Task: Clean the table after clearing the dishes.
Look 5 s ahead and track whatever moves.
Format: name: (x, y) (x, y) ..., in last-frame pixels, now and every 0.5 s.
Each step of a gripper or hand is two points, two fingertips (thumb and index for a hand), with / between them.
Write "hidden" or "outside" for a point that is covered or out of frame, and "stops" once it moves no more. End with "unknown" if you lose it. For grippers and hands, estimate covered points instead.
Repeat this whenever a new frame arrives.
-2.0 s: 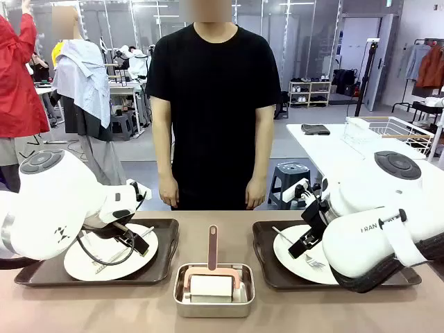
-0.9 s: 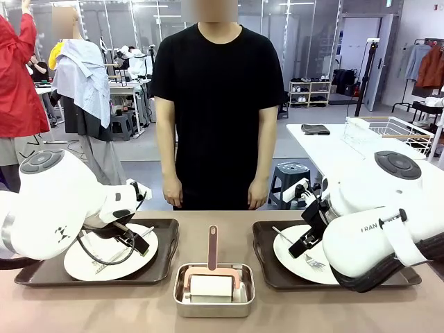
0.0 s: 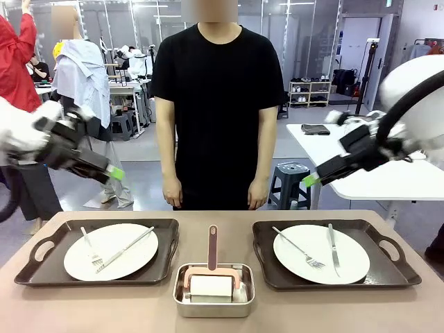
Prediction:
dark brown tray: (99, 252) (99, 252) (99, 252) (99, 252) (99, 252) (99, 252) (112, 245) (177, 214) (261, 174) (306, 152) (318, 150)
white plate: (111, 252) (111, 252) (111, 252) (111, 252) (111, 252) (111, 252) (121, 244) (182, 210) (263, 170) (304, 150) (315, 147)
silver fork: (91, 247) (91, 247) (91, 247) (91, 247) (91, 247) (91, 247) (99, 241) (153, 214) (247, 179) (301, 158) (315, 152)
silver table knife: (125, 250) (125, 250) (125, 250) (125, 250) (125, 250) (125, 250) (134, 241) (187, 209) (264, 170) (304, 149) (314, 146)
hand on the left: (182, 202)/(180, 207) (181, 203)/(179, 208) (180, 203)/(178, 208) (184, 203)/(182, 208) (143, 200)/(138, 206) (77, 216)/(68, 222) (66, 224)/(56, 228) (119, 210)/(111, 216) (227, 183)/(220, 190) (295, 163)/(290, 171) (312, 158)/(307, 166)
hand on the right: (249, 203)/(250, 210) (248, 203)/(250, 210) (248, 203)/(250, 210) (251, 204)/(253, 210) (232, 200)/(232, 207) (184, 217)/(190, 229) (176, 215)/(184, 223) (212, 187)/(220, 191) (256, 154)/(263, 155) (273, 139)/(280, 139) outside
robot's left gripper: (122, 178)/(109, 181) (28, 168)/(31, 183) outside outside outside outside outside outside outside outside (18, 169)/(14, 182)
robot's right gripper: (321, 183)/(307, 183) (425, 198)/(415, 178) outside stops

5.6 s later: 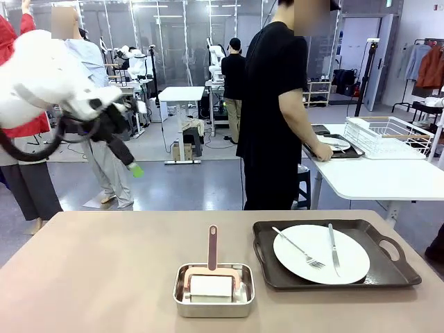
silver fork: (331, 146) (331, 146) (331, 146) (333, 146) (331, 134) (323, 102) (320, 96) (324, 96) (322, 96) (318, 97) (326, 104)
pink lint roller: (212, 268) (212, 268) (212, 268) (212, 268) (212, 268) (212, 268) (212, 268) (212, 268) (212, 268) (212, 268) (203, 261)
dark gray cloth: (315, 129) (315, 129) (315, 129) (313, 128) hidden (320, 101) (327, 100) (324, 101) (321, 101) (321, 103) hidden
hand on the left: (332, 153)/(326, 160) (330, 149)/(327, 155) (338, 145)/(342, 147) (340, 148)/(344, 150) (333, 134)/(336, 137) (327, 104)/(331, 108) (322, 98)/(326, 103) (320, 97)/(327, 96) (319, 96)/(324, 97) (316, 97)/(319, 101) (322, 103)/(324, 108)
hand on the right: outside outside outside (303, 129)/(309, 132) outside (312, 96)/(321, 93) (311, 95)/(318, 92) (311, 96)/(318, 97) outside outside outside
robot's left gripper: (139, 174)/(134, 167) (171, 195)/(170, 184) (171, 195)/(170, 184) (196, 206)/(198, 195) (206, 211)/(212, 203) (213, 223)/(218, 217) (213, 229)/(218, 226) (217, 236)/(220, 234) (215, 245)/(218, 243) (213, 251)/(214, 249) (214, 252)/(214, 252)

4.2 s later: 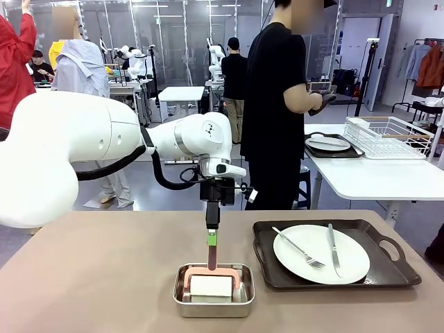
silver fork: (319, 96) (318, 98) (332, 108) (345, 118) (359, 128) hidden hidden hidden hidden hidden hidden
silver table knife: (326, 143) (326, 143) (326, 143) (326, 143) (326, 143) (326, 143) (330, 145) (333, 127) (321, 99) (321, 97) (321, 94)
pink lint roller: (212, 268) (212, 268) (196, 256) (180, 244) (164, 232) (153, 241) (149, 246) (148, 245) (155, 237) (146, 243) (135, 248)
dark gray cloth: (321, 102) (321, 104) hidden hidden hidden hidden hidden (319, 115) (323, 103) (321, 101) (320, 99)
hand on the left: (318, 96)/(322, 101) (314, 98)/(317, 102) (327, 107)/(329, 111) (340, 116)/(342, 121) (353, 126)/(354, 130) (321, 145)/(326, 146) (324, 146)/(330, 146) (336, 126)/(338, 128) (323, 100)/(325, 104) (321, 98)/(324, 102) (320, 96)/(322, 101)
robot's left gripper: (213, 247)/(215, 245) (213, 252)/(214, 251) (214, 251)/(215, 251) (208, 242)/(208, 241) (160, 212)/(157, 212) (146, 224)/(141, 226) (142, 227)/(137, 229) (141, 228)/(135, 230) (148, 221)/(143, 225) (146, 230)/(142, 234) (124, 235)/(121, 239)

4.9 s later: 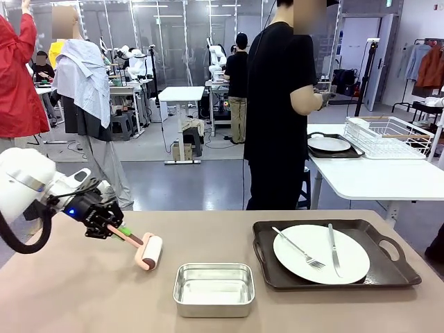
white plate: (327, 144) (327, 144) (327, 144) (327, 144) (327, 144) (327, 144) (327, 143) (326, 136) (322, 126) stops
silver table knife: (321, 94) hidden hidden (358, 105) (360, 121) hidden hidden hidden hidden hidden hidden
pink lint roller: (139, 248) (117, 248) (94, 248) (72, 248) (55, 242) (47, 216) (49, 219) (74, 211) (118, 202) (165, 214) (200, 228)
dark gray cloth: (320, 99) hidden hidden (308, 108) hidden hidden hidden hidden (325, 114) stops
hand on the left: (320, 96)/(323, 101) (318, 99)/(321, 103) (317, 101)/(320, 105) (351, 100)/(353, 105) (359, 110)/(360, 116) (344, 140)/(347, 144) (341, 147)/(342, 153) (332, 135)/(331, 141) (321, 122)/(317, 127) (319, 118)/(320, 120) (320, 115)/(326, 113)
robot's left gripper: (130, 234)/(126, 239) (107, 236)/(104, 239) (86, 234)/(82, 237) (65, 233)/(59, 234) (49, 230)/(42, 231) (41, 194)/(34, 194) (45, 206)/(39, 206) (45, 204)/(39, 204) (116, 186)/(112, 184) (190, 215)/(190, 210) (199, 216)/(199, 211)

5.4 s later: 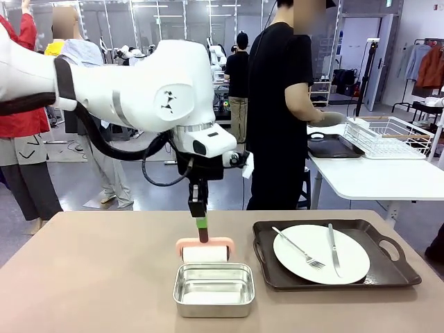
white plate: (325, 119) (327, 119) (344, 118) (382, 115) (405, 122) (409, 126) stops
pink lint roller: (204, 241) (214, 259) (213, 268) stops
dark gray cloth: (319, 114) (334, 109) (321, 126) (318, 128) (314, 134) hidden (310, 132) (312, 130) stops
hand on the left: (323, 116)/(320, 122) (324, 117)/(320, 123) (349, 111)/(345, 119) (387, 106)/(388, 111) (409, 112)/(417, 113) (404, 124)/(410, 124) (332, 157)/(339, 158) (283, 167)/(290, 173) (287, 165)/(293, 170) (280, 168)/(286, 173) (263, 173)/(267, 177)
hand on the right: (316, 110)/(322, 112) (321, 107)/(332, 108) outside outside outside outside outside (300, 125)/(307, 124) (298, 126)/(304, 127) outside outside
robot's left gripper: (204, 226)/(205, 221) (214, 246)/(215, 241) (214, 255)/(215, 251) (214, 254)/(214, 250) (212, 255)/(215, 240) (210, 244)/(214, 227) (210, 242)/(214, 225) (210, 243)/(214, 225) (194, 197)/(189, 188) (86, 179)/(76, 186) outside

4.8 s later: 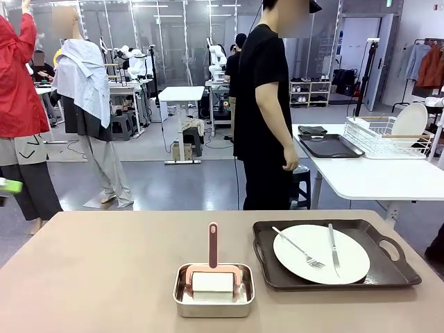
dark brown tray: (334, 255) (334, 255) (334, 255) (334, 255) (334, 255) (324, 248) (311, 240) (305, 216) (305, 183) (308, 155) (321, 149)
white plate: (321, 254) (321, 254) (321, 254) (321, 254) (321, 254) (313, 247) (302, 239) (299, 216) (301, 182) (303, 155) hidden
silver fork: (299, 248) (299, 248) (299, 248) (299, 248) (299, 248) (291, 243) (281, 236) (280, 216) (286, 186) (291, 162) hidden
silver table knife: (334, 250) (334, 250) (334, 250) (334, 250) (334, 250) (325, 243) (313, 234) (308, 211) (305, 179) (304, 153) hidden
hand on the left: (284, 167)/(290, 171) (232, 181)/(234, 186) (184, 191)/(181, 198) (183, 192)/(182, 198) (205, 196)/(204, 202) (219, 206)/(217, 213) (230, 217)/(227, 226) (246, 207)/(241, 215) (264, 182)/(259, 189) (279, 162)/(273, 168) outside
hand on the right: outside outside (256, 180)/(258, 187) (253, 194)/(255, 201) (292, 194)/(300, 201) (310, 199)/(320, 203) (319, 205)/(331, 207) (313, 191)/(325, 192) (298, 165)/(307, 165) (286, 143)/(294, 143) (292, 139)/(299, 139)
robot's left gripper: (20, 189)/(8, 201) outside stops
robot's right gripper: outside outside outside outside outside outside outside outside (398, 151)/(380, 138) (304, 180)/(287, 183) (292, 190)/(277, 196)

